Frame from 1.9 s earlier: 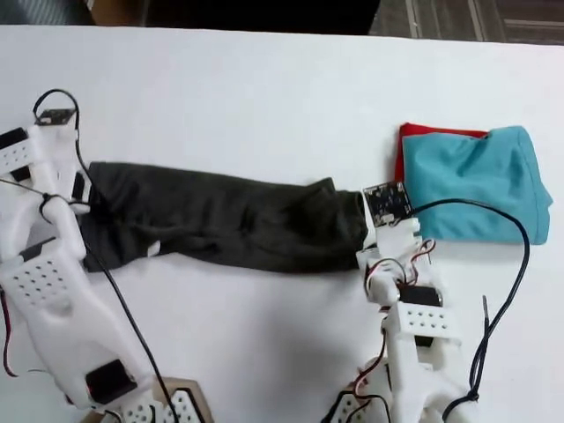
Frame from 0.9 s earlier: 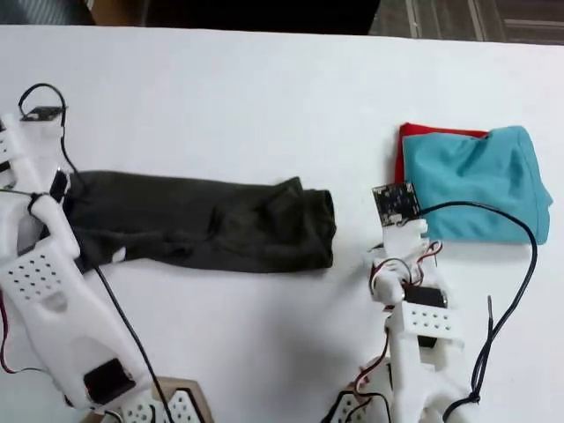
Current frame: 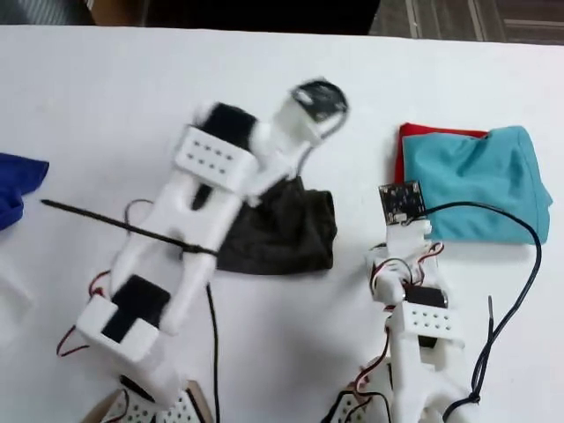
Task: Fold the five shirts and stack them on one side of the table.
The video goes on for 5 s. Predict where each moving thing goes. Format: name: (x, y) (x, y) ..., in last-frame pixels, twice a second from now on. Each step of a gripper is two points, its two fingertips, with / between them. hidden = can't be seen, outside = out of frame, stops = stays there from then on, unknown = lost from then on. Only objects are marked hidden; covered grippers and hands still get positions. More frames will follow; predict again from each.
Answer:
left gripper: (252, 196)/(258, 199) (283, 215)/(291, 221) (165, 160)/(182, 165) (63, 188)/(80, 186) (74, 238)/(91, 234) (79, 248)/(95, 242) stops
right gripper: (376, 253)/(387, 251) (376, 253)/(387, 251) (373, 253)/(383, 251) (337, 238)/(347, 234) (276, 206)/(285, 201) (248, 216)/(256, 211) (316, 196)/(323, 193) (307, 186)/(317, 182) (302, 190)/(313, 185) (298, 193)/(309, 188) (285, 213)/(294, 208)

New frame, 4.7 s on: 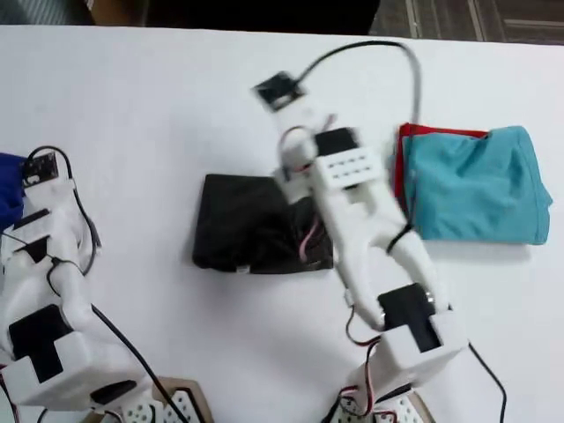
dark green shirt: (265, 224) (265, 225) (268, 229) (268, 229) (268, 229) (268, 230) (269, 230) (269, 229) (273, 217) (275, 213) (274, 219)
right gripper: (296, 195)/(308, 189) (278, 226)/(285, 220) (286, 255)/(293, 249) (275, 253)/(284, 246) (270, 249)/(280, 242) (289, 235)/(298, 230) (308, 222)/(315, 218) (325, 203)/(332, 201) (330, 169)/(337, 167) (320, 189)/(327, 186) (302, 248)/(309, 243)

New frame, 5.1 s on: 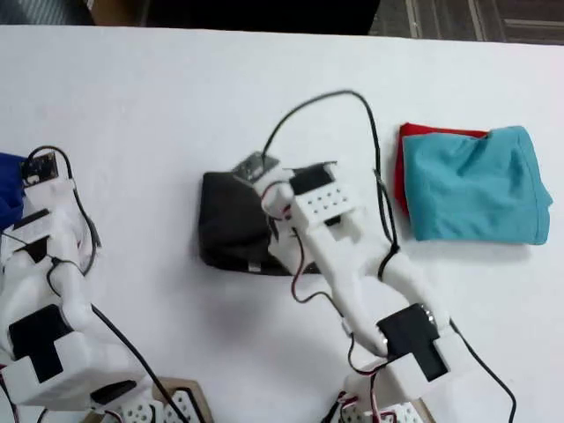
left gripper: (79, 248)/(95, 242) (79, 248)/(95, 242) (79, 248)/(95, 242) (67, 253)/(82, 245) stops
right gripper: (299, 260)/(306, 255) (330, 263)/(337, 258) (323, 243)/(330, 239) (240, 259)/(246, 253) (242, 261)/(248, 255) (279, 227)/(288, 222) (305, 210)/(321, 205) (309, 214)/(335, 207) (307, 220)/(340, 212) (302, 224)/(338, 215) (294, 230)/(329, 219)

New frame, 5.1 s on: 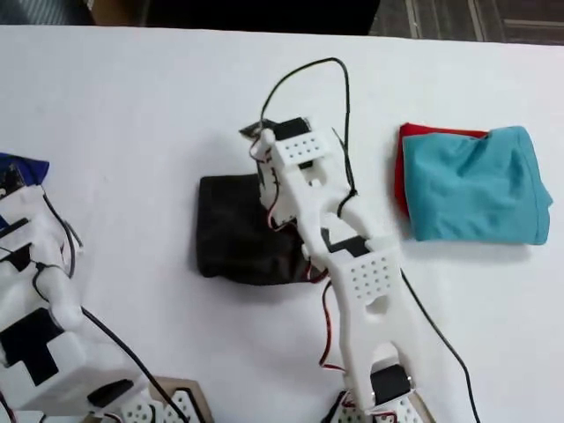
dark green shirt: (267, 228) (268, 228) (269, 227) (271, 226) (266, 227) (265, 228) (284, 204) (315, 172) (404, 145) (454, 141) (458, 173)
right gripper: (292, 231)/(327, 219) (297, 232)/(328, 221) (303, 233)/(329, 222) (308, 234)/(330, 224) (300, 234)/(314, 227) (299, 233)/(308, 227) (315, 205)/(323, 200) (338, 171)/(346, 166) (406, 156)/(414, 152) (467, 164)/(475, 160) (471, 192)/(479, 189)

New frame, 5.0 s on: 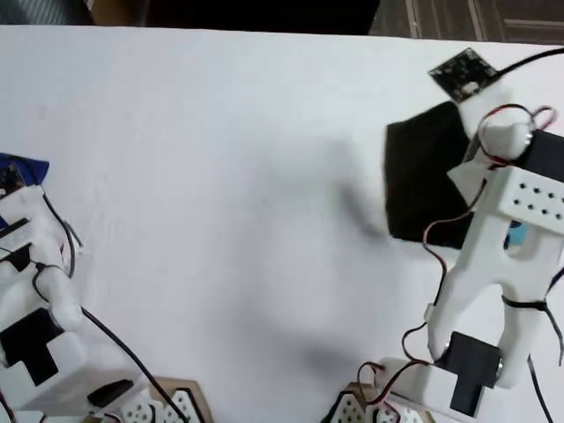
dark green shirt: (458, 173) (465, 173) (471, 174) (478, 175) stops
white shirt with lettering: hidden hidden hidden hidden hidden hidden hidden (4, 304) (2, 304) (34, 279) (88, 236)
left gripper: (65, 254)/(80, 246) (65, 254)/(80, 246) (65, 254)/(80, 246) (66, 254)/(81, 246) (59, 251)/(74, 243) (52, 248)/(67, 240) (33, 257)/(49, 248) outside outside outside outside
right gripper: (471, 192)/(479, 189) (491, 181)/(499, 178) (507, 172)/(515, 169) (516, 167)/(531, 163) (450, 190)/(464, 187) (384, 214)/(397, 210) (329, 244)/(340, 240) (323, 268)/(334, 264) (321, 271)/(332, 266) (323, 268)/(335, 264) (329, 263)/(341, 259)

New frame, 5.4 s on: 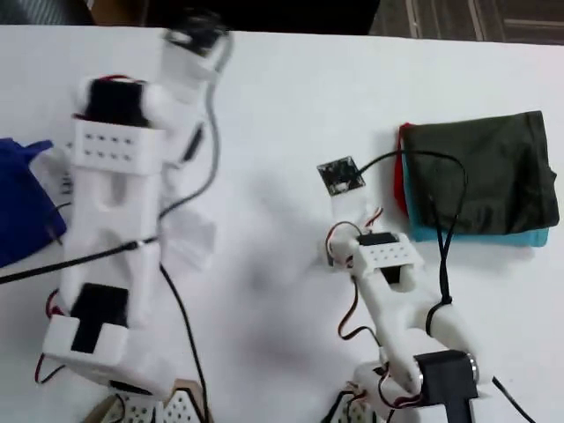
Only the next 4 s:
white shirt with lettering: (130, 203) (167, 208) (173, 210) (173, 210) (177, 204) (189, 200) (202, 199) stops
left gripper: (161, 164)/(169, 167) (170, 155)/(229, 157) (11, 203)/(55, 182) (0, 260)/(11, 229) (0, 278)/(6, 242) (24, 257)/(46, 230) (63, 222)/(109, 210) (70, 216)/(121, 208) (70, 218)/(119, 211)
right gripper: (333, 259)/(345, 256) (333, 259)/(345, 256) (309, 268)/(323, 260) (230, 273)/(250, 258) (234, 232)/(246, 222) (261, 202)/(273, 195) (269, 199)/(288, 188) (272, 199)/(293, 188) (275, 199)/(296, 189)

